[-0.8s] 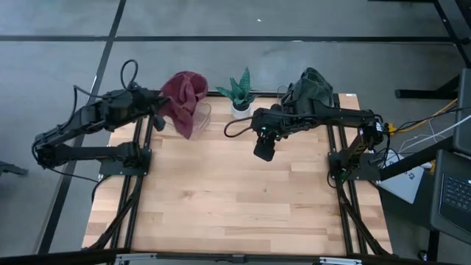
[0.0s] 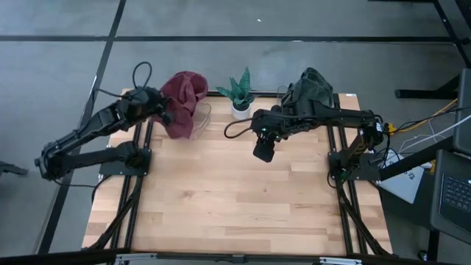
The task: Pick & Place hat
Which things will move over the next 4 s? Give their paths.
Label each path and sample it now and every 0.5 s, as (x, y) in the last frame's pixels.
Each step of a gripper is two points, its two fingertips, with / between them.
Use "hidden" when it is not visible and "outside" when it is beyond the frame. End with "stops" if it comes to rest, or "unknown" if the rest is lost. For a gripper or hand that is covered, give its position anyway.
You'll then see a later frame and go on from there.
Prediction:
robot's left gripper: (170, 99)/(170, 99) (171, 91)/(171, 91) (174, 87)/(174, 87) (174, 90)/(174, 90) (173, 84)/(174, 84) (173, 79)/(181, 84) (174, 81)/(182, 88) (164, 79)/(174, 87) (159, 79)/(169, 86)

